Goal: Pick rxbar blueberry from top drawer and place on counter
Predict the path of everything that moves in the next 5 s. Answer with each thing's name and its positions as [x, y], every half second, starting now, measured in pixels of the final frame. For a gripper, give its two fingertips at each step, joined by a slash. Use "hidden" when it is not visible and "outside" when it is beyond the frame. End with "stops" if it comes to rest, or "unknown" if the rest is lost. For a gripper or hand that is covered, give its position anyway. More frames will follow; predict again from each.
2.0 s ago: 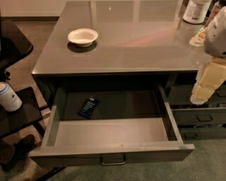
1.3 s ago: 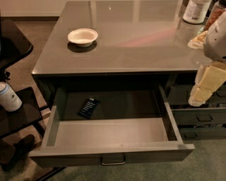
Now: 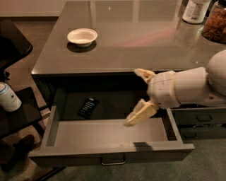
robot gripper with yellow fingers: [127, 124]/[135, 71] [123, 123]/[134, 69] [117, 122]/[127, 72] [107, 125]/[116, 84] [94, 127]/[105, 91] [84, 126]/[96, 93] [77, 125]/[90, 93] [75, 121]/[88, 89] [79, 119]/[92, 89] [82, 120]/[95, 91] [82, 120]/[93, 94]

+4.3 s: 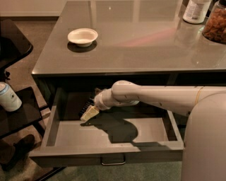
dark blue RXBAR snack bar: [89, 108] [88, 109] [88, 109] [87, 109] [87, 109] [87, 109] [91, 111] [94, 115] [101, 130] stops
robot gripper with yellow fingers: [82, 120]/[96, 89] [82, 120]/[93, 93] [82, 120]/[91, 97] [82, 120]/[89, 99] [83, 118]/[88, 101] [83, 117]/[88, 101] [87, 119]/[91, 103] [92, 122]/[94, 106] [97, 113]/[96, 111] [99, 103]/[98, 100] [98, 94]/[97, 92]

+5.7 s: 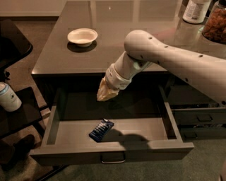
robot gripper with yellow fingers: [99, 100]/[98, 98] [105, 123]/[92, 96] [103, 134]/[85, 93] [102, 132]/[83, 93] [105, 131]/[85, 94] [109, 131]/[85, 98] [109, 134]/[84, 103] [114, 136]/[88, 106] [116, 137]/[90, 108] [112, 134]/[94, 115] [107, 129]/[97, 120]

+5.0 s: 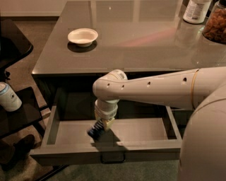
dark blue RXBAR snack bar: [99, 128] [96, 125] [98, 124] [101, 119] [106, 112] [113, 98] [119, 82] [116, 68] [114, 58] [116, 54] [117, 53]
robot gripper with yellow fingers: [107, 129]/[97, 120] [103, 126]/[97, 119] [105, 125]/[99, 118] [109, 120]/[102, 112] [114, 113]/[106, 103] [122, 100]/[113, 89] [127, 86]/[119, 74] [125, 72]/[117, 60] [122, 62]/[117, 48] [123, 59]/[119, 47] [123, 58]/[120, 46]

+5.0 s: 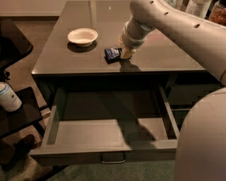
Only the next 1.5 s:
dark blue RXBAR snack bar: [117, 53] [118, 55] [120, 57] [120, 57]
robot gripper with yellow fingers: [123, 58]/[120, 46] [124, 59]/[121, 46] [126, 62]/[123, 45] [130, 69]/[122, 31]

